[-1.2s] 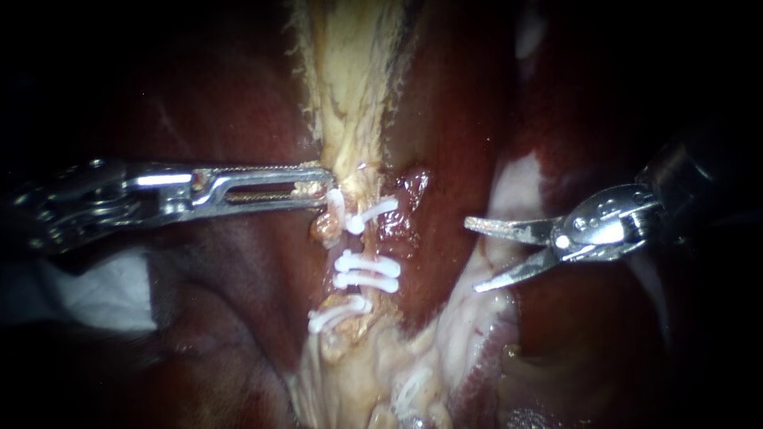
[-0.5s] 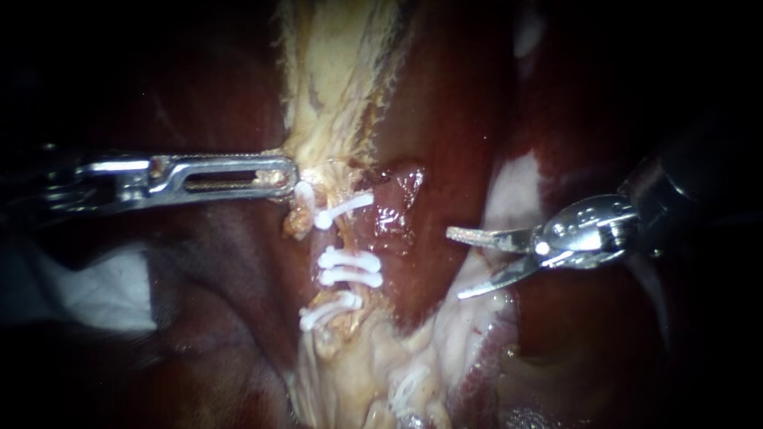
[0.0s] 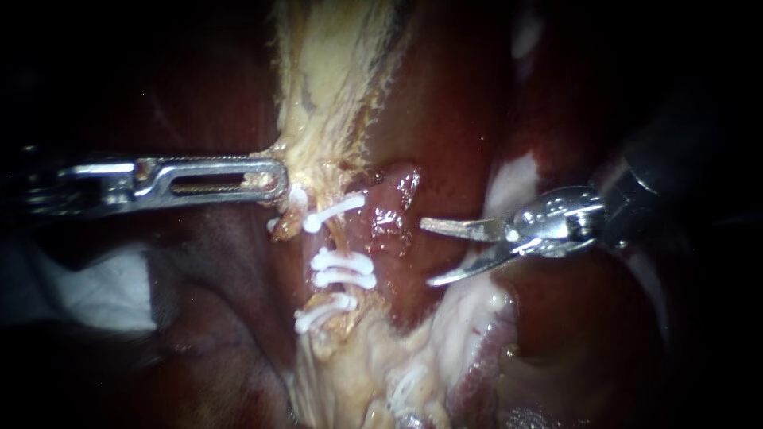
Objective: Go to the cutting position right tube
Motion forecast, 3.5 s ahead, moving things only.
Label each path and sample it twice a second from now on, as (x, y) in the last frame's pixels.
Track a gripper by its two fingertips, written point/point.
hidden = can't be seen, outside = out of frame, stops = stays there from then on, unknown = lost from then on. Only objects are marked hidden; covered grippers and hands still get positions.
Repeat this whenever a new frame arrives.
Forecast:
right gripper: (421, 223)/(428, 282) (368, 217)/(377, 272) (351, 218)/(359, 267) (340, 222)/(343, 260) (330, 229)/(330, 263) (318, 237)/(317, 268) (296, 242)/(304, 271) (291, 243)/(297, 273)

